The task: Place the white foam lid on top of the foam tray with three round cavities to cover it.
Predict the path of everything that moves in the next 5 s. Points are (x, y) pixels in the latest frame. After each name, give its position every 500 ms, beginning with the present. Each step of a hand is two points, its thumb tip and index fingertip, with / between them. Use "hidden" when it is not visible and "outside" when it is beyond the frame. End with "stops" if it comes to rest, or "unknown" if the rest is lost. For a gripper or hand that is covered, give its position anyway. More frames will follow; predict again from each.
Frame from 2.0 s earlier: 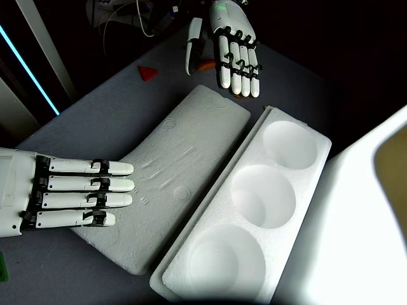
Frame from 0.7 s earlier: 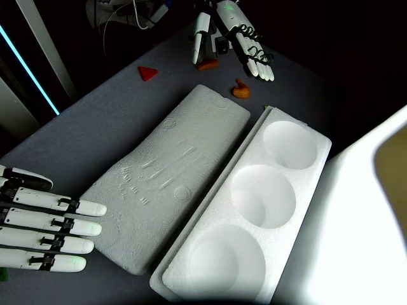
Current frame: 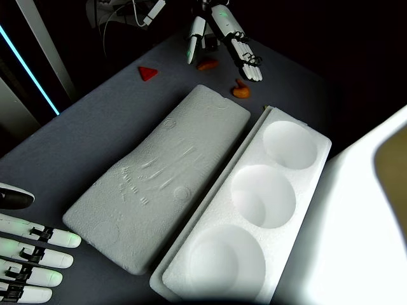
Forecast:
left robot hand: (34, 199)/(81, 241) (33, 207)/(77, 253) (33, 213)/(76, 260) (33, 215)/(78, 263) (41, 217)/(85, 266) (51, 216)/(94, 266) (61, 215)/(103, 265) (68, 214)/(108, 264) (69, 215)/(110, 263) stops
right robot hand: (189, 63)/(249, 79) (188, 69)/(247, 87) (188, 76)/(243, 95) (186, 81)/(238, 103) (185, 85)/(237, 106) (186, 86)/(239, 107) (188, 88)/(240, 108) (189, 89)/(241, 108) (188, 90)/(239, 109) stops

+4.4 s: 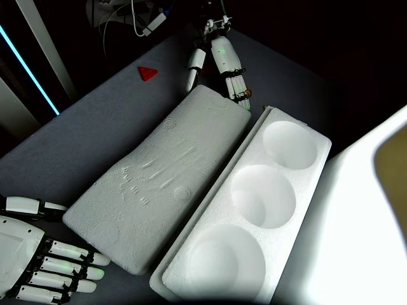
white foam lid: (160, 179) (161, 180) (161, 180) (162, 181) (162, 183) (159, 181) (151, 172) (144, 163) (141, 155) (147, 163) (170, 176)
left robot hand: (71, 213)/(110, 261) (71, 213)/(110, 261) (72, 213)/(110, 261) (72, 213)/(110, 260) (71, 215)/(108, 261) (67, 213)/(104, 260) (54, 203)/(93, 254) (37, 190)/(80, 246) (24, 179)/(72, 241) (21, 192)/(71, 260) (49, 209)/(99, 275)
right robot hand: (188, 91)/(239, 109) (189, 92)/(239, 110) (190, 93)/(240, 110) (191, 93)/(240, 110) (194, 94)/(240, 111) (192, 92)/(237, 109) (189, 81)/(235, 98) (187, 67)/(236, 83) (190, 54)/(241, 68) (198, 54)/(253, 66) (207, 61)/(263, 71)

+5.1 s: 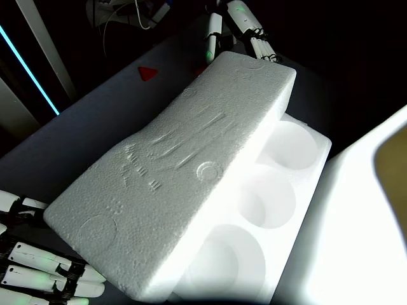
white foam lid: (175, 179) (196, 184) (217, 190) (235, 195) (242, 199) (249, 202) (256, 205) (261, 208) (262, 209) (262, 208) (259, 206)
left robot hand: (56, 213)/(106, 278) (78, 222)/(129, 287) (100, 231)/(152, 297) (119, 239)/(172, 304) (130, 246)/(182, 304) (141, 253)/(192, 304) (150, 259)/(201, 304) (151, 260)/(203, 304) (151, 259)/(204, 304) (151, 257)/(205, 304) (150, 256)/(203, 304)
right robot hand: (209, 63)/(265, 72) (222, 68)/(280, 74) (236, 72)/(295, 75) (247, 78)/(308, 78) (250, 85)/(312, 85) (253, 93)/(315, 92) (256, 100)/(318, 98) (258, 103)/(321, 101) (256, 104)/(320, 102) (255, 104)/(319, 102) (252, 103)/(316, 101)

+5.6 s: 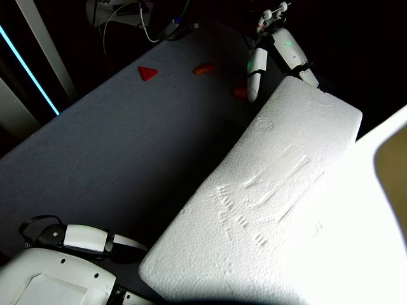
left robot hand: (149, 252)/(200, 304) (149, 257)/(201, 304) (149, 262)/(201, 304) (149, 266)/(201, 304) (145, 264)/(199, 304) (136, 276)/(187, 304) (130, 281)/(178, 304) (128, 283)/(176, 304) (127, 283)/(174, 304) (132, 278)/(180, 304) (132, 274)/(180, 304)
right robot hand: (252, 102)/(315, 100) (253, 103)/(317, 101) (254, 104)/(318, 102) (255, 105)/(320, 103) (253, 105)/(318, 103) (254, 104)/(317, 102) (252, 102)/(316, 100) (254, 98)/(321, 97) (255, 94)/(327, 95) (258, 103)/(324, 99) (255, 104)/(319, 101)

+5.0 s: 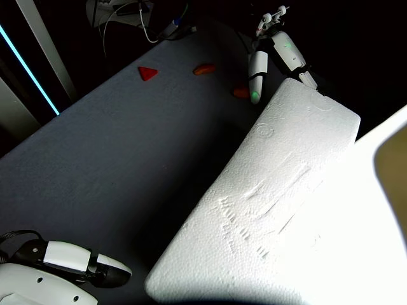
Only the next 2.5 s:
left robot hand: (132, 274)/(180, 304) (125, 270)/(173, 304) (111, 255)/(159, 304) (80, 223)/(135, 286) (69, 175)/(126, 208) (62, 146)/(120, 161)
right robot hand: (255, 104)/(319, 101) (251, 96)/(321, 96) (244, 83)/(317, 89) (225, 63)/(294, 71) (196, 49)/(259, 65) (179, 41)/(238, 62)

